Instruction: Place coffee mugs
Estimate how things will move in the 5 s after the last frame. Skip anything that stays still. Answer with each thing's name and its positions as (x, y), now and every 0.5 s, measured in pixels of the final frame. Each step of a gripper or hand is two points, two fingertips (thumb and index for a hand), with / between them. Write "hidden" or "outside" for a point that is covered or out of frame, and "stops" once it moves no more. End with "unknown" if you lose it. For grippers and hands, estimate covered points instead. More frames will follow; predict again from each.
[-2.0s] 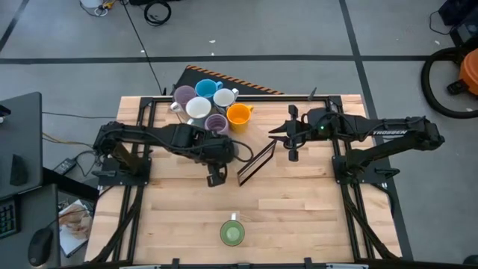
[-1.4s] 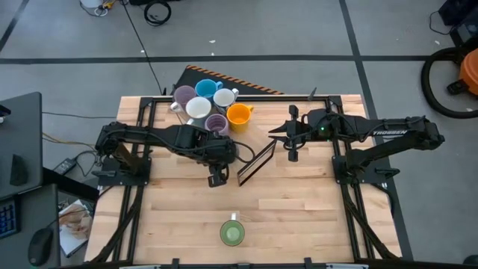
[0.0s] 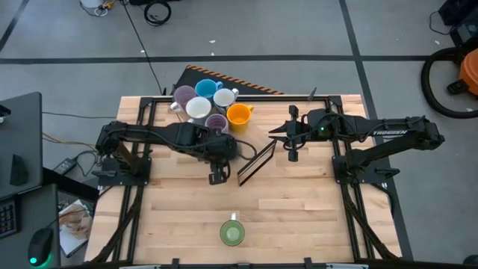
robot's left gripper: (226, 159)/(226, 161) (231, 155)/(231, 157) (229, 157)/(229, 159) (228, 156)/(229, 158) (230, 158)/(231, 160) (231, 153)/(232, 160) (233, 148)/(235, 157) (220, 147)/(222, 157) (207, 145)/(209, 154) (204, 146)/(206, 153) (209, 153)/(211, 160)

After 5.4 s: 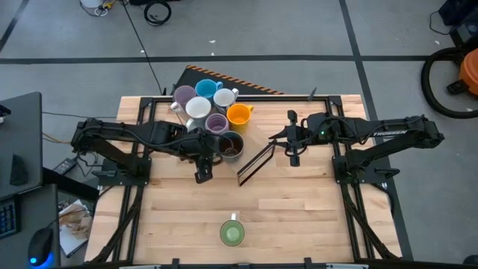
green mug: (232, 232) (232, 232) (232, 232) (232, 232) (232, 232) (232, 232) (232, 232) (232, 232) (233, 232) (242, 227) (253, 203)
robot's left gripper: (213, 156)/(215, 163) (218, 156)/(219, 163) (220, 156)/(222, 163) (217, 151)/(219, 158) (214, 167)/(213, 175) (210, 164)/(209, 173) (210, 152)/(211, 160) stops
robot's right gripper: (269, 143)/(269, 139) (269, 143)/(269, 139) (269, 143)/(269, 139) (269, 143)/(269, 139) (266, 155)/(266, 152) (256, 201)/(255, 199) (246, 230)/(244, 227) (247, 247)/(241, 242) (245, 241)/(239, 238) (247, 237)/(247, 237) (263, 215)/(262, 214)

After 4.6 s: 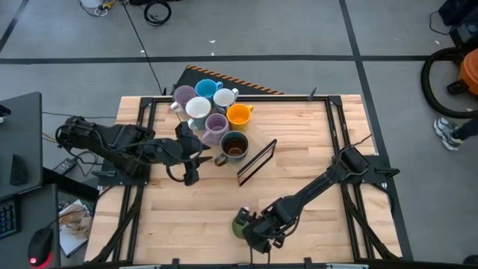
green mug: (244, 226) (255, 198) (267, 170) (263, 148) (260, 132) stops
robot's left gripper: (210, 149)/(212, 157) (208, 148)/(209, 156) (202, 146)/(203, 155) (202, 145)/(203, 153) (202, 144)/(203, 153) (201, 144)/(203, 153) (201, 145)/(203, 153) (197, 146)/(198, 155) (189, 146)/(190, 154) (188, 149)/(189, 157) (186, 151)/(186, 158)
robot's right gripper: (251, 235)/(250, 235) (261, 210)/(260, 209) (271, 186)/(271, 184) (267, 146)/(267, 145) (263, 144)/(263, 143) (262, 145)/(262, 144) (262, 144)/(260, 139) (270, 138)/(268, 131) (279, 132)/(279, 125) (288, 133)/(289, 126) (295, 134)/(295, 130)

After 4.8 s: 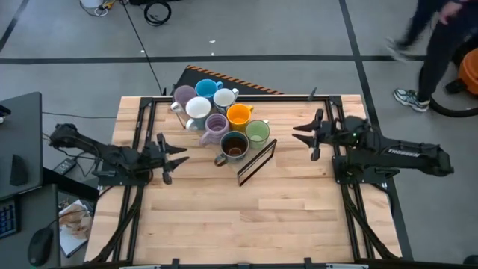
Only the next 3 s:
human hand: outside outside outside outside outside (9, 267)/(19, 240) (23, 250)/(38, 229)
robot's left gripper: (187, 150)/(189, 157) (184, 154)/(185, 161) (185, 162)/(184, 169) stops

